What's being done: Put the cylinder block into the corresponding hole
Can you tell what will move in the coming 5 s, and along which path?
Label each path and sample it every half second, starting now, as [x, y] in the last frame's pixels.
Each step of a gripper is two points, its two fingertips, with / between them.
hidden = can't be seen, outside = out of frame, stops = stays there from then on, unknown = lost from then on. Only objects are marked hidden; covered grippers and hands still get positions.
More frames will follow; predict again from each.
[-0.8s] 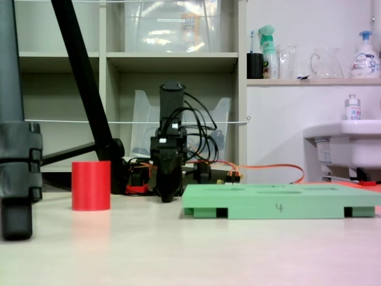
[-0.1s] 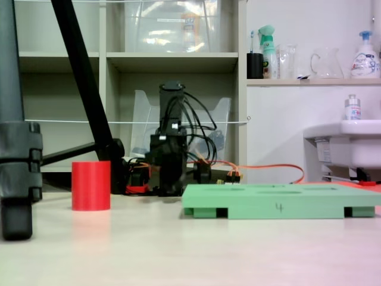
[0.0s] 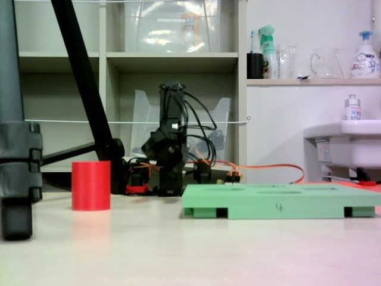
red cylinder block: [91, 186] [91, 186] [91, 186] [90, 186] [90, 186] [96, 179] [146, 174] [207, 169] [268, 164] [280, 177] [278, 188]
black robot gripper: [163, 163]/[160, 161] [133, 136]/[130, 135] [117, 169]/[108, 169] [106, 175]/[96, 173] [95, 181]/[83, 178] [104, 178]/[88, 173] [160, 172]/[135, 170] [228, 167]/[192, 168] [296, 161]/[249, 165] [308, 175]/[260, 179] [286, 163]/[253, 178]

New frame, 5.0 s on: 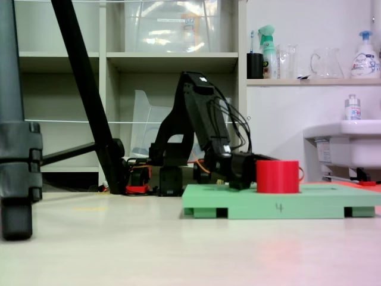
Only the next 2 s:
black robot gripper: [286, 163]/[253, 178] [219, 138]/[213, 141] [201, 161]/[196, 162] [183, 183]/[179, 184] [169, 201]/[166, 201]

